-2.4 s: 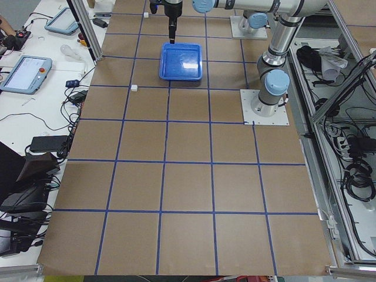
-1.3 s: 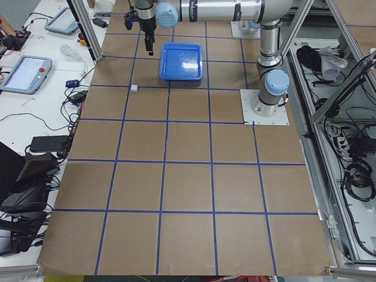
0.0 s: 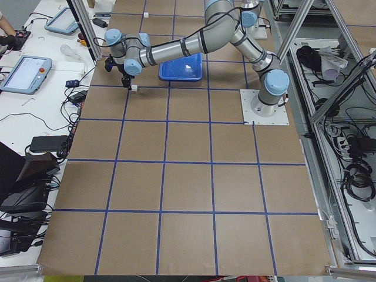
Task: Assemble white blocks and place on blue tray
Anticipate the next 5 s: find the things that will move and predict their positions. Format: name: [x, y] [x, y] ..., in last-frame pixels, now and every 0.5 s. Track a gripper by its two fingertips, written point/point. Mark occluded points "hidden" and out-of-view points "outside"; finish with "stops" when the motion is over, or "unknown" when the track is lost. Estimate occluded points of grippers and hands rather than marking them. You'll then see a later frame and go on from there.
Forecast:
white block: [134, 88] [134, 88] [134, 87] [136, 85] [151, 72] [168, 66] [181, 62] [182, 63] stops
robot's left gripper: [131, 90]/[133, 79] [133, 93]/[136, 83] [133, 93]/[135, 86] [135, 88]/[136, 83] [152, 73]/[153, 69] [175, 64]/[175, 60] [181, 63]/[181, 60] [182, 63]/[182, 60] [182, 66]/[181, 62] [181, 67]/[181, 63] [180, 67]/[180, 60]
robot's right gripper: outside outside outside [154, 3]/[143, 1] [152, 7]/[141, 5] [153, 10]/[142, 9] [153, 12]/[143, 12] stops

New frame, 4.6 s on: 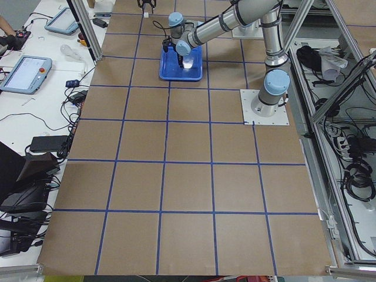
robot's left gripper: [181, 67]/[181, 62] [180, 67]/[179, 59] [178, 65]/[177, 55] [178, 63]/[177, 53] [181, 66]/[180, 56] [184, 67]/[184, 62] [183, 65]/[183, 65] stops
robot's right gripper: [152, 14]/[143, 14] [152, 14]/[144, 14] [152, 14]/[144, 14] [150, 13]/[146, 13] [151, 10]/[147, 10] [154, 17]/[150, 18] [162, 26]/[157, 27] [177, 35]/[172, 35] [182, 44]/[177, 44] [181, 52]/[177, 51] [182, 55]/[177, 54]

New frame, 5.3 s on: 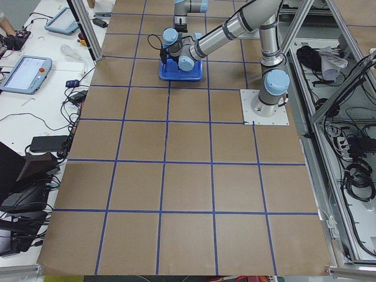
robot's right gripper: [183, 56]/[178, 56] [185, 58]/[180, 58] [185, 58]/[180, 58] [184, 59]/[179, 59] [185, 59]/[178, 59] [187, 54]/[174, 53] [181, 35]/[172, 31] [175, 13]/[173, 8] [177, 3]/outside outside outside

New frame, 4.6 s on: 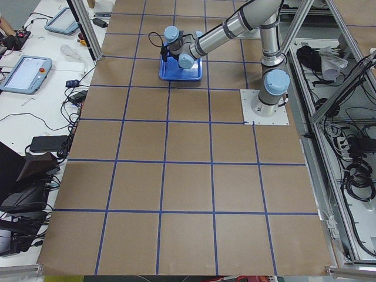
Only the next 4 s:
robot's left gripper: [182, 66]/[182, 65] [182, 65]/[182, 65] [182, 65]/[182, 65] [177, 61]/[177, 61] [175, 61]/[175, 61] [177, 60]/[177, 60] [181, 54]/[182, 54] [180, 50]/[181, 41] [174, 46]/[175, 34]

